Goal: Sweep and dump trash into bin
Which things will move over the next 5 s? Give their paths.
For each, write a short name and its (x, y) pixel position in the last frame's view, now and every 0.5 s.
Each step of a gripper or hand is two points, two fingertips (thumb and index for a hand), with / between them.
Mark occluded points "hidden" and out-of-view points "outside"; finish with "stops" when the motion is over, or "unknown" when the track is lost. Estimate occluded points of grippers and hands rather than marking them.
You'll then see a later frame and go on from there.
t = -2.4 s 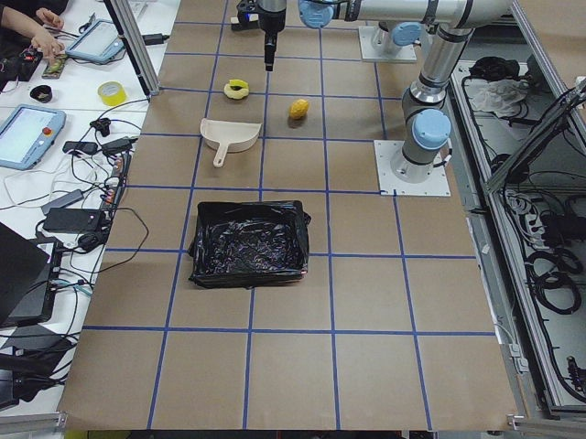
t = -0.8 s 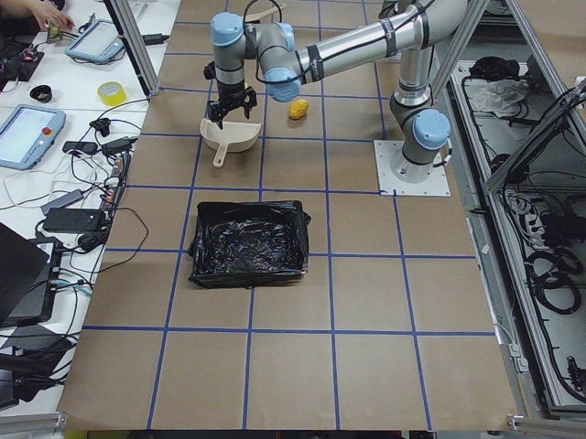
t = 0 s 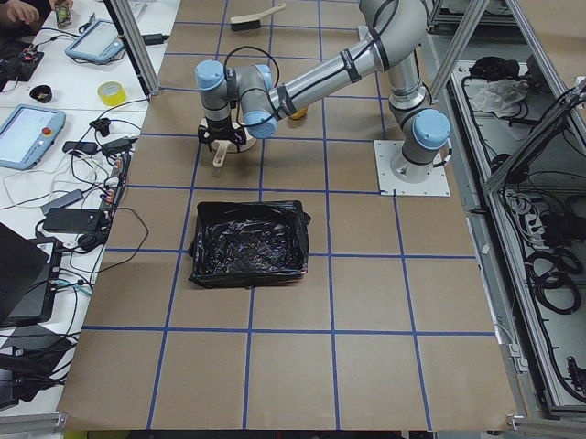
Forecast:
beige hand brush with black bristles: (254, 18) (254, 18) (254, 18) (254, 19) (255, 21) (255, 22) (253, 30) (250, 41) (247, 52) hidden hidden
human hand on the left: (33, 12)/(30, 22) (24, 22)/(25, 32) (14, 33)/(21, 43) (9, 39)/(18, 49) stops
robot's left gripper: (213, 150)/(238, 151) (209, 153)/(234, 154) (209, 158)/(233, 158) (217, 161)/(228, 160) (219, 159)/(227, 158) (220, 153)/(229, 153) stops
robot's right gripper: outside outside (271, 3)/outside (281, 11)/(271, 3) (282, 16)/(274, 9) (280, 16)/(276, 13) (276, 10)/(274, 7) (271, 26)/(270, 22) (273, 53)/(274, 49) (273, 76)/(273, 72) (268, 101)/(268, 98)

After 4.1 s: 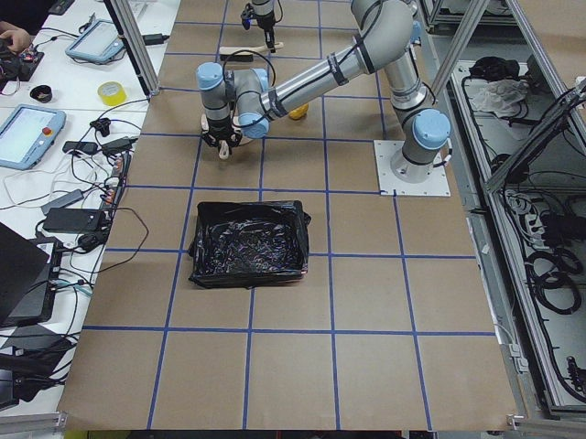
beige dustpan: (229, 129) (229, 129) (229, 129) (229, 129) (239, 132) (249, 135) (262, 137) (277, 140) stops
beige hand brush with black bristles: (246, 53) hidden hidden hidden hidden hidden (304, 61) (321, 68) hidden hidden (280, 113)
orange-yellow toy potato: (299, 109) (299, 109) (299, 109) (299, 109) hidden hidden hidden (299, 109) (299, 109) (281, 121) (264, 132)
yellow and green sponge: hidden hidden hidden (236, 124) (246, 128) (256, 131) (262, 134) hidden hidden hidden hidden
robot's left gripper: (222, 153)/(231, 153) (222, 153)/(231, 153) (222, 153)/(231, 153) (222, 153)/(231, 153) (222, 152)/(231, 152) (235, 156)/(244, 157) (254, 162)/(263, 162) (272, 164)/(281, 164) stops
robot's right gripper: (274, 55)/(274, 51) (272, 79)/(273, 75) (268, 104)/(268, 101) (269, 115)/(269, 112) (273, 80)/(273, 77) (307, 61)/(308, 57) (336, 63)/(338, 58) (350, 79)/(351, 74) (345, 97)/(347, 93) (324, 115)/(325, 111) (313, 122)/(313, 119)

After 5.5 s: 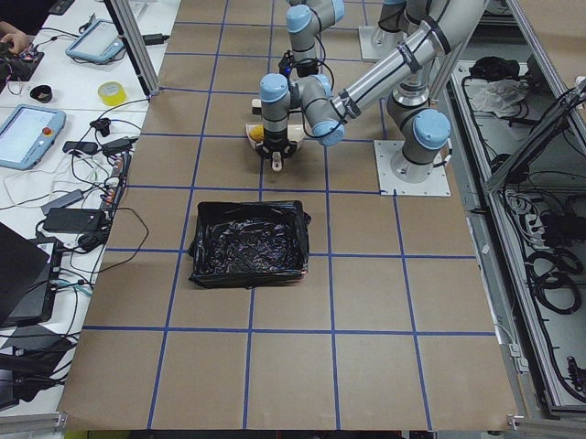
beige dustpan: (276, 139) (265, 140) (255, 151) (248, 190) (249, 232) (247, 231) (246, 229) (241, 217) (230, 180) (220, 143) (219, 136)
beige hand brush with black bristles: (278, 106) (258, 70) (244, 35) (244, 13) (245, 16) stops
orange-yellow toy potato: (259, 134) (249, 135) (240, 148) (235, 187) (237, 227) hidden hidden hidden hidden (214, 234) (214, 234)
yellow and green sponge: hidden hidden hidden (256, 187) (259, 224) hidden hidden hidden hidden (242, 252) (242, 252)
pale curved croissant: hidden hidden (254, 157) (253, 198) (257, 236) (253, 232) (249, 228) stops
robot's left gripper: (273, 165)/(282, 165) (267, 167)/(276, 167) (259, 183)/(269, 181) (276, 228)/(286, 223) (283, 265)/(294, 258) (271, 266)/(284, 261) (261, 256)/(274, 252) (236, 231)/(250, 229) (227, 202)/(240, 203) (211, 170)/(222, 172) (205, 166)/(215, 168)
robot's right gripper: (314, 108)/(314, 104) (283, 67)/(284, 63) (268, 30)/(269, 27) (270, 12)/(270, 9) (271, 15)/(271, 11) (273, 18)/(273, 15) (266, 13)/(266, 4) outside outside outside outside

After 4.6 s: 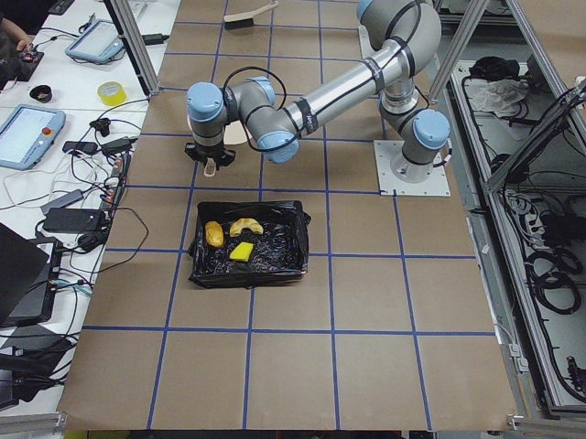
robot's left gripper: (208, 166)/(219, 168) (205, 164)/(215, 165) (209, 161)/(218, 162) (212, 162)/(221, 162) (208, 156)/(228, 156) (207, 130)/(233, 126) (229, 110)/(251, 98) (250, 93)/(264, 76) (268, 71)/(275, 54) (275, 67)/(278, 50) (276, 66)/(277, 49)

